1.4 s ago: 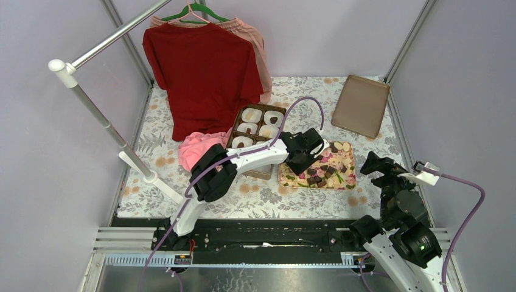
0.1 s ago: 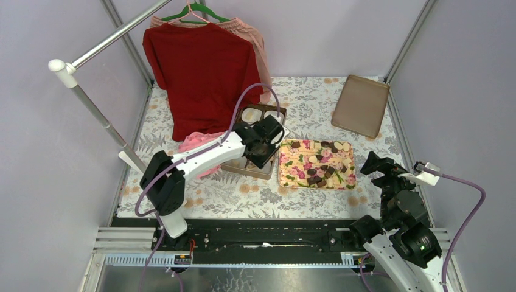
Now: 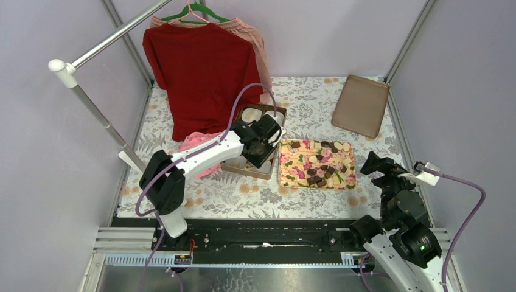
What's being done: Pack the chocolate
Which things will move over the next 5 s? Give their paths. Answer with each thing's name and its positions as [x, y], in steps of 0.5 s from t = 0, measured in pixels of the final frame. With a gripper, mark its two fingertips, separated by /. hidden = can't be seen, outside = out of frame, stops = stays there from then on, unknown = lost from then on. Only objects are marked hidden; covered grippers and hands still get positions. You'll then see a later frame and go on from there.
robot's left gripper: [254, 161]/[259, 165] [251, 165]/[255, 169] [250, 167]/[255, 171] [249, 166]/[255, 171] [249, 166]/[255, 171] [244, 162]/[251, 167] [222, 174]/[232, 175] [213, 191]/[224, 189] [215, 192]/[230, 189] [212, 170]/[234, 166] [220, 138]/[236, 135]
robot's right gripper: [372, 151]/[395, 162] [372, 151]/[395, 162] [372, 151]/[395, 162] [372, 151]/[395, 162] [372, 151]/[395, 162] [372, 151]/[395, 162] [372, 151]/[395, 162] [371, 151]/[395, 162] [359, 150]/[383, 159] [333, 149]/[356, 155] [325, 151]/[347, 155]

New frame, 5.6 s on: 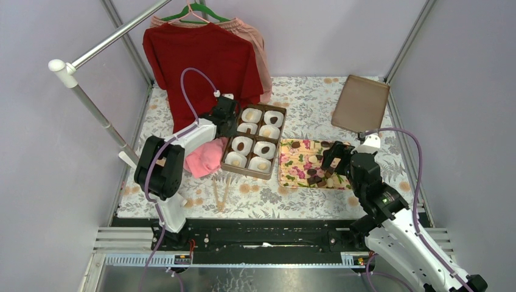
brown chocolate box with white paper cups: [255, 141] [266, 149] [276, 159] stops
brown box lid: [360, 106] [360, 106] [360, 106] [360, 106] [360, 106] [360, 106] [360, 106] [360, 106] [360, 105] [358, 105] [347, 106]
dark chocolate piece: [265, 150] [278, 157] [290, 168] stops
floral tray of chocolates: [317, 164] [329, 166] [340, 167] stops
robot's left gripper: [227, 132]/[232, 132] [239, 142]/[240, 142] [252, 162]/[254, 163] [245, 163]/[258, 163] [219, 142]/[241, 144] [203, 143]/[225, 146] [196, 141]/[219, 142] [195, 137]/[218, 138] [193, 137]/[216, 136] [192, 139]/[214, 134] [205, 140]/[224, 135]
robot's right gripper: [324, 151]/[347, 156] [323, 152]/[346, 156] [324, 152]/[347, 156] [328, 144]/[352, 148] [332, 123]/[355, 130] [333, 113]/[351, 119] [339, 106]/[350, 111] [335, 108]/[342, 110] [336, 107]/[336, 107] [336, 107]/[336, 107] [335, 102]/[335, 102]

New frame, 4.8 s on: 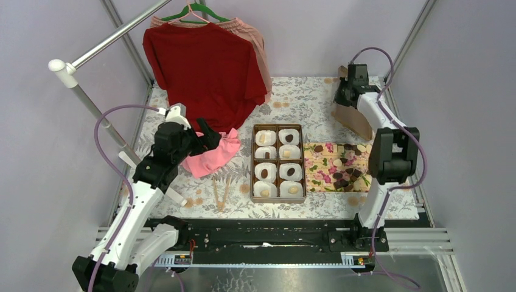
brown box lid: [354, 104] [332, 109] [310, 115] [292, 120] [281, 127] [278, 129] [276, 129] [276, 130] [280, 128] stops
robot's left gripper: [200, 140]/[220, 135] [214, 139]/[230, 132] [231, 138]/[245, 128] [241, 137]/[255, 127] [249, 138]/[261, 126] [254, 141]/[263, 129] [260, 133]/[263, 128] [262, 134]/[262, 132] [261, 131]/[262, 130] [259, 129]/[260, 128] [255, 126]/[257, 123]
robot's right gripper: [337, 101]/[337, 101] [323, 107]/[323, 107] [307, 109]/[307, 109] [286, 129]/[286, 129] [279, 140]/[279, 140] [275, 142]/[275, 142] [273, 143]/[273, 143] [273, 146]/[273, 146] [270, 150]/[278, 145] [274, 150]/[283, 142] [275, 143]/[277, 141]

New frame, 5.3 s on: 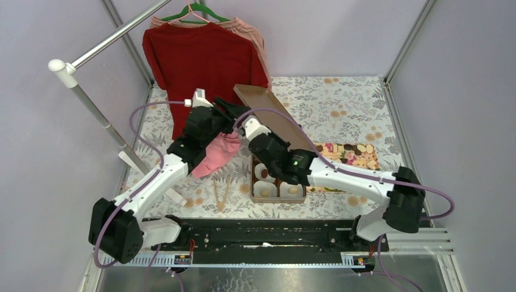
brown box lid: [274, 123] [271, 121] [268, 123] [268, 143] [271, 147] [273, 151] [273, 154] [274, 155] stops
robot's left gripper: [244, 114]/[249, 107] [223, 117]/[234, 106] [223, 138]/[236, 127] [228, 154]/[241, 144] [234, 161]/[248, 151] [243, 168]/[255, 160] [249, 169]/[259, 163] [250, 169]/[261, 164] [253, 165]/[264, 160] [253, 168]/[265, 166] [252, 170]/[264, 169]
robot's right gripper: [274, 136]/[276, 134] [268, 135]/[271, 133] [275, 139]/[278, 139] [277, 154]/[279, 155] [283, 155]/[284, 156] [285, 160]/[286, 162] [290, 163]/[293, 166] [295, 159]/[306, 164] [302, 154]/[317, 160] [298, 158]/[310, 163] [298, 167]/[306, 169]

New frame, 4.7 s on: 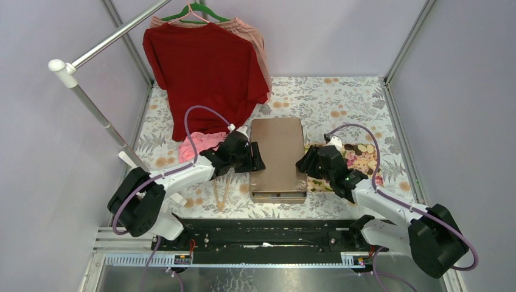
brown chocolate box with white paper cups: [277, 163] [277, 164] [277, 165] [277, 165] [275, 161] [271, 157] [269, 162] [269, 165] [269, 162] [269, 156] [269, 156]
robot's left gripper: [253, 168]/[265, 167] [252, 171]/[264, 171] [252, 173]/[264, 173] [252, 176]/[264, 175] [250, 175]/[261, 173] [246, 167]/[258, 164] [240, 175]/[254, 173] [239, 184]/[253, 182] [245, 183]/[256, 180] [245, 174]/[255, 171] [245, 174]/[256, 171]
robot's right gripper: [297, 163]/[307, 166] [299, 170]/[306, 172] [300, 172]/[307, 174] [298, 172]/[305, 174] [294, 169]/[301, 171] [290, 162]/[299, 164] [290, 173]/[299, 174] [289, 179]/[298, 180] [289, 173]/[296, 174] [289, 164]/[298, 164] [290, 173]/[299, 173]

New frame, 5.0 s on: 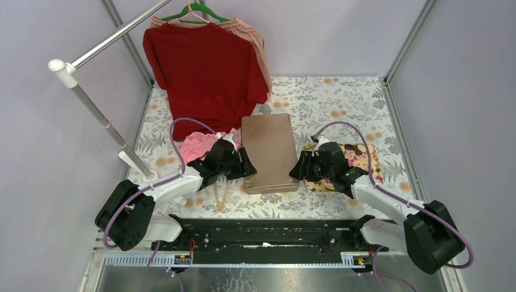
robot's left gripper: [245, 174]/[256, 171] [244, 173]/[258, 170] [244, 168]/[259, 165] [235, 162]/[253, 158] [237, 159]/[255, 155] [241, 160]/[257, 156] [242, 157]/[256, 152] [243, 146]/[259, 141] [228, 150]/[248, 145] [220, 169]/[239, 163] [233, 173]/[244, 168]
robot's right gripper: [290, 173]/[299, 174] [291, 175]/[298, 176] [291, 179]/[296, 179] [298, 149]/[307, 152] [294, 136]/[299, 139] [296, 140]/[299, 142] [295, 152]/[297, 154] [292, 165]/[295, 167] [299, 144]/[306, 148] [299, 127]/[307, 132] [297, 128]/[303, 132]

